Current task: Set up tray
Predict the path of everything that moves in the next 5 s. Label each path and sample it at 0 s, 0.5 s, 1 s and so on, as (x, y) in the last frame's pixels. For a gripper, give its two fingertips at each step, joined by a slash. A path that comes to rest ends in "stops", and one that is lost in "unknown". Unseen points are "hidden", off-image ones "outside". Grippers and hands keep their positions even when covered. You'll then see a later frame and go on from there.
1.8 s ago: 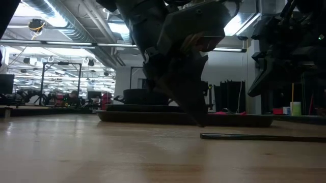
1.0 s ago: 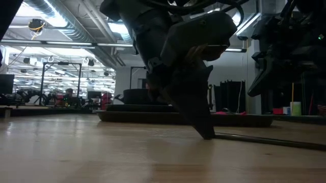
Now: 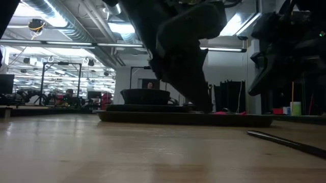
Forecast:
metal table knife: (308, 149) (308, 151) (308, 152) (308, 152) (307, 151) (306, 150) (306, 150) (306, 150) (303, 150) (300, 150) (275, 149)
robot's left gripper: (208, 109)/(208, 109) (206, 104)/(206, 104) (191, 95)/(191, 95) (196, 94)/(197, 94) (202, 90)/(202, 90) (202, 90)/(202, 90) stops
robot's right gripper: (250, 94)/(250, 94) (258, 88)/(256, 88) (266, 69)/(252, 68) (280, 127)/(260, 121) (284, 138)/(262, 132) (267, 127)/(247, 120) (281, 135)/(258, 128) (280, 137)/(256, 130) (284, 145)/(259, 137) (283, 143)/(258, 135) (279, 148)/(254, 141)

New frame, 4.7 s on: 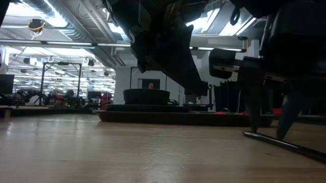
metal table knife: (299, 149) (259, 148) (219, 147) (198, 143) (190, 138) (185, 134) (189, 133) stops
robot's left gripper: (200, 92)/(201, 92) (200, 92)/(200, 92) (200, 92)/(200, 92) (187, 100)/(187, 100) (167, 112)/(167, 112) (156, 93)/(156, 93) (153, 77)/(153, 77) (153, 80)/(153, 80) (144, 112)/(144, 112) (129, 117)/(129, 117) (130, 117)/(130, 117)
robot's right gripper: (280, 140)/(255, 132) (285, 152)/(258, 147) (273, 151)/(259, 150) (254, 146)/(247, 146) (238, 143)/(233, 143) (230, 132)/(226, 133) (222, 115)/(219, 117) (246, 102)/(245, 102) (278, 118)/(278, 118) (275, 128)/(275, 128) (267, 127)/(267, 127)

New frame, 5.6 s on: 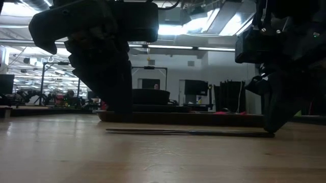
metal table knife: (191, 133) (190, 132) (190, 132) (190, 132) (190, 132) (190, 132) (190, 132) (190, 132) (190, 132) (193, 132) (198, 126)
robot's left gripper: (130, 117)/(130, 117) (130, 117)/(130, 117) (131, 117)/(130, 118) (131, 118)/(130, 120) (126, 119)/(125, 122) (121, 133)/(118, 138) (126, 135)/(124, 138) (132, 134)/(130, 137) (131, 135)/(130, 136) (131, 135)/(130, 136) (137, 128)/(136, 129)
robot's right gripper: (269, 132)/(269, 132) (270, 133)/(270, 133) (271, 134)/(271, 134) (271, 134)/(271, 134) (271, 134)/(271, 134) (271, 134)/(271, 134) (271, 134)/(270, 134) (271, 134)/(271, 134) (270, 134)/(270, 134) (275, 125)/(272, 125) (256, 87)/(254, 87)

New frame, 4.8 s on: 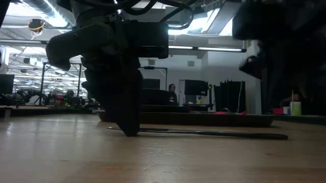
metal table knife: (197, 133) (201, 116) (200, 110) (200, 110) (200, 110) (200, 109) (203, 106) (208, 104) (208, 104) (207, 100) (202, 79)
robot's left gripper: (135, 133)/(133, 135) (141, 118)/(139, 119) (144, 110)/(143, 110) (146, 109)/(145, 109) (146, 109)/(145, 109) (148, 108)/(147, 108) (149, 107)/(149, 108) (154, 106)/(153, 106) (153, 106)/(153, 106) (164, 91)/(164, 88) (153, 72)/(149, 72)
robot's right gripper: (272, 108)/(269, 109) (243, 77)/(242, 77) (235, 60)/(229, 62) (223, 84)/(213, 87) (214, 101)/(206, 102) (212, 113)/(204, 111) (210, 111)/(203, 110) (211, 112)/(204, 111) (208, 111)/(206, 111) (211, 111)/(208, 111) (204, 94)/(202, 95)

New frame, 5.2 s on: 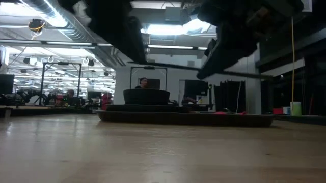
metal table knife: (200, 70) (193, 73) (187, 69) (184, 55) (198, 59) (211, 63) (225, 67) (225, 68) (224, 79) (225, 103) (226, 111)
robot's left gripper: (146, 63)/(141, 62) (116, 53)/(113, 52) (96, 35)/(95, 34) (79, 30)/(79, 30) (90, 38)/(90, 38) (93, 42)/(93, 42) stops
robot's right gripper: (200, 77)/(199, 78) (183, 73)/(183, 75) (179, 75)/(179, 76) (170, 56)/(172, 57) (187, 49)/(189, 51) (211, 62)/(214, 62) (217, 70)/(220, 70) (218, 71)/(221, 72) (217, 80)/(220, 80) (216, 98)/(219, 98) (219, 111)/(222, 112)

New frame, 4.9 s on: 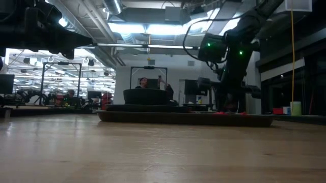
robot's right gripper: (218, 110)/(221, 110) (223, 113)/(226, 114) (222, 114)/(225, 114) (220, 114)/(223, 115) (220, 114)/(225, 115) (219, 110)/(225, 110) (222, 85)/(226, 86) (223, 74)/(223, 74) (218, 70)/(218, 70) (224, 63)/(224, 63) (224, 65)/(224, 66)

